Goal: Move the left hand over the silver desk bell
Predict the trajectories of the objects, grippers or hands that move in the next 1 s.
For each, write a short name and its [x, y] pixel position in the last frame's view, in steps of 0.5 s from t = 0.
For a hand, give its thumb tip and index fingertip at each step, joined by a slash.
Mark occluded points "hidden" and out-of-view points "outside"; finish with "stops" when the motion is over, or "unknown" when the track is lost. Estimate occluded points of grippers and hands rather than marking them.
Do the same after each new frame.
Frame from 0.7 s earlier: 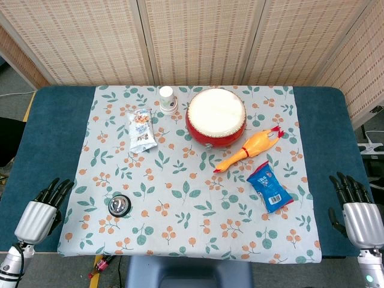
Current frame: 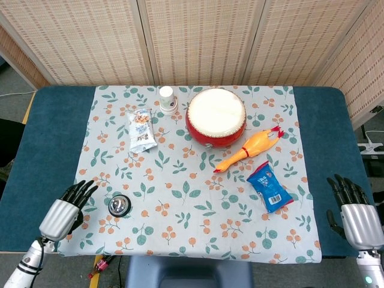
left robot hand: [81, 212]/[97, 187] [109, 213]/[126, 190] [121, 213]/[136, 191]

